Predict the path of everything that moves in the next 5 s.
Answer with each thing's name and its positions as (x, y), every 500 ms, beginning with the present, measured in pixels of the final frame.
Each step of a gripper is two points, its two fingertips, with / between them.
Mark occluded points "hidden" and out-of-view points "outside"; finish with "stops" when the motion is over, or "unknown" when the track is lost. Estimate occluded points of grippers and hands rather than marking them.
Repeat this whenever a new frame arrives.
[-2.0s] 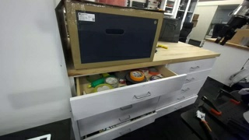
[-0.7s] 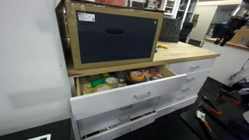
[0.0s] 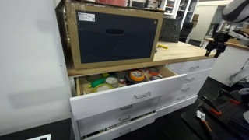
gripper: (215, 58)/(207, 57) (220, 63)/(209, 62) (224, 67)/(211, 66) (223, 69)/(210, 68) (225, 75)/(211, 74) (223, 78)/(210, 76) (219, 81)/(207, 79) (214, 82)/(202, 80) (208, 82)/(198, 80) (206, 81)/(196, 79) (206, 81)/(196, 79)

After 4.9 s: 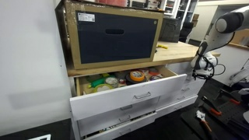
gripper: (206, 82)/(196, 80) (206, 80)/(196, 78) (206, 81)/(196, 78) (206, 81)/(196, 78) (205, 81)/(196, 78) (204, 82)/(195, 79) (203, 82)/(194, 79) (201, 83)/(192, 80) (199, 80)/(190, 78) (205, 83)/(194, 80) (219, 88)/(207, 85)

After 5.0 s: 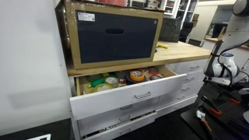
gripper: (219, 88)/(207, 85) (222, 85)/(210, 81) (221, 83)/(210, 79) (221, 82)/(210, 78) (221, 82)/(210, 78) (221, 82)/(210, 78) (221, 82)/(210, 78) (221, 82)/(210, 78) (218, 83)/(207, 79) (216, 82)/(205, 78) (217, 81)/(206, 77)

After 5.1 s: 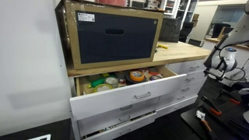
gripper: (216, 81)/(206, 76) (214, 81)/(205, 77) (211, 82)/(202, 77) (208, 82)/(199, 77) (206, 82)/(198, 77) (204, 83)/(197, 77) (201, 84)/(194, 78) (201, 85)/(193, 79) (201, 85)/(193, 79) (200, 85)/(193, 80) (199, 86)/(192, 80)

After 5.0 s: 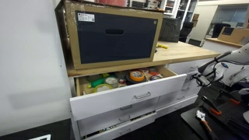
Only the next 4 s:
white drawer with metal handle: (189, 80) (189, 80) (189, 80) (190, 80) (191, 81) (193, 82) (194, 83) (196, 84) (197, 85)
gripper: (199, 86)/(192, 80) (199, 86)/(192, 80) (199, 87)/(193, 81) (201, 87)/(194, 81) (201, 88)/(195, 82) (202, 88)/(196, 82) (206, 90)/(199, 84) (207, 91)/(199, 84) (209, 92)/(202, 85)

